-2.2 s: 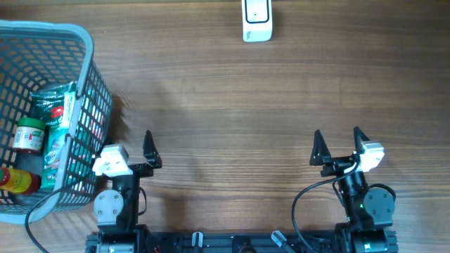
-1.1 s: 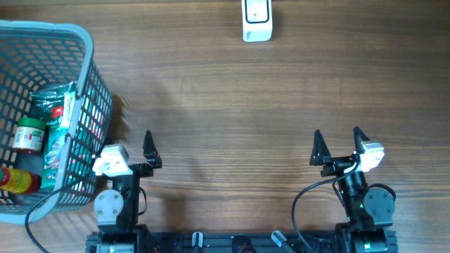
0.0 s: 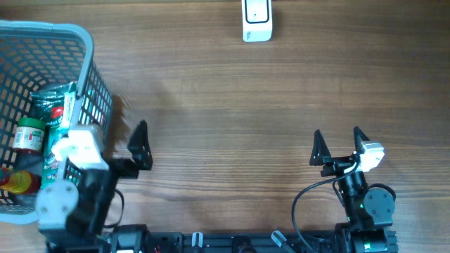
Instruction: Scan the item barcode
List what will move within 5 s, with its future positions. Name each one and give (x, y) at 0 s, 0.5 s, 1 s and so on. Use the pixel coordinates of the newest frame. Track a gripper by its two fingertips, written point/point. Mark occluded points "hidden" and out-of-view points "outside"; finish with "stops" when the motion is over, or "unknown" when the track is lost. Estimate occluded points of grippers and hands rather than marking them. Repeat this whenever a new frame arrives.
small teal wipes packet: (70, 110) (70, 110) hidden (70, 110) (70, 110) (70, 110) (70, 110) (61, 105) (46, 98) (128, 106) (233, 117)
robot's left gripper: (98, 122)/(142, 123) (121, 123)/(159, 121) (96, 107)/(133, 92) (19, 143)/(31, 101) (41, 141)/(51, 104) (67, 134)/(75, 101) (78, 116)/(79, 113) (57, 103)/(57, 102) (34, 113)/(34, 112) (151, 109)/(151, 108) (222, 121)/(223, 121)

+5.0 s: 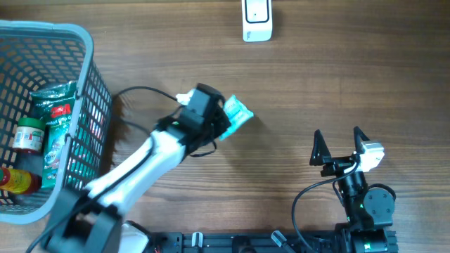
small teal wipes packet: (233, 117) (238, 129) stops
red sauce bottle with yellow label: (15, 181) (15, 181) (15, 181) (15, 181) (15, 181) (15, 181) (15, 181) (15, 181) hidden hidden (11, 76)
robot's left gripper: (222, 121)/(223, 121) (224, 144)/(243, 127) (199, 119)/(229, 104) (68, 87)/(105, 57) (6, 172)/(12, 125) outside outside (2, 201)/outside outside outside outside

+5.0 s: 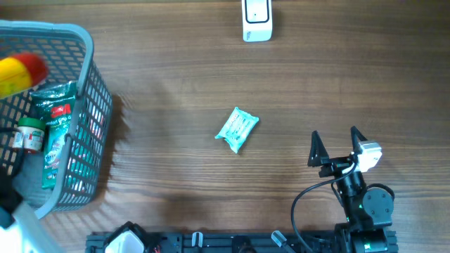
red sauce bottle with yellow label: (11, 76) (148, 72) hidden hidden hidden hidden (211, 100) stops
robot's left gripper: outside (123, 67)/(135, 54) (172, 74)/(186, 67) (202, 84)/(214, 77) (200, 99)/(214, 87) (193, 93)/(224, 74) (46, 96)/(74, 53) outside/(8, 106) (21, 154)/(33, 120) (26, 158)/(33, 125) (24, 150)/(29, 116)

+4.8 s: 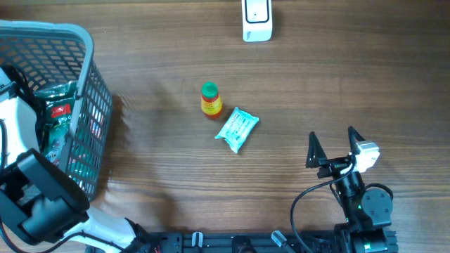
small jar with green lid: hidden (29, 136) hidden hidden hidden (99, 65) (233, 78) (267, 100) hidden hidden hidden
robot's left gripper: (26, 153)/(31, 120) (24, 150)/(28, 117) (27, 157)/(32, 125) (29, 157)/(33, 131) outside (95, 77)/(110, 53) (226, 81)/(255, 77) (257, 99)/(284, 106) (257, 102)/(281, 112) (254, 98)/(284, 111) (226, 66)/(267, 77)

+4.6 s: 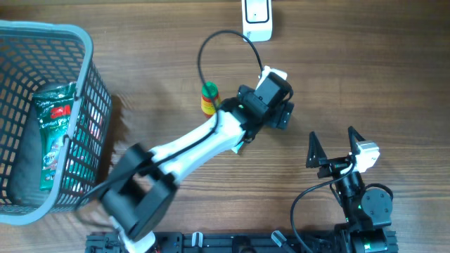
grey plastic basket: (49, 121) (49, 121) (49, 121) (49, 121) (49, 121) (49, 121) (49, 121) (49, 121) (44, 125) (38, 130) (38, 130)
green 3M gloves package: (58, 135) (58, 135) (58, 135) (58, 135) (58, 135) (57, 135) (55, 136) (54, 136) (41, 145) (29, 152) (15, 137)
robot's left gripper: (254, 94)/(286, 107) (196, 58)/(241, 64) (17, 133)/(38, 89) (33, 148)/(58, 116) (46, 146)/(82, 133) (46, 131)/(82, 126) (60, 115)/(93, 106) (53, 129)/(88, 122) (25, 152)/(54, 147) (46, 151)/(46, 151) outside

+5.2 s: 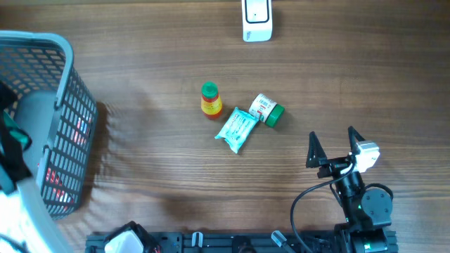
green 3M gloves package: (6, 130) (46, 82) (104, 83) (166, 106) (192, 131) (192, 142) stops
robot's left gripper: outside (16, 71)/(17, 71) (113, 92)/(114, 92) (156, 95)/(156, 95) (190, 114)/(190, 113) (167, 115)/(195, 90) (58, 87)/(83, 47) outside/(3, 117) (18, 193)/(35, 155) (41, 199)/(57, 165) (54, 201)/(65, 175)

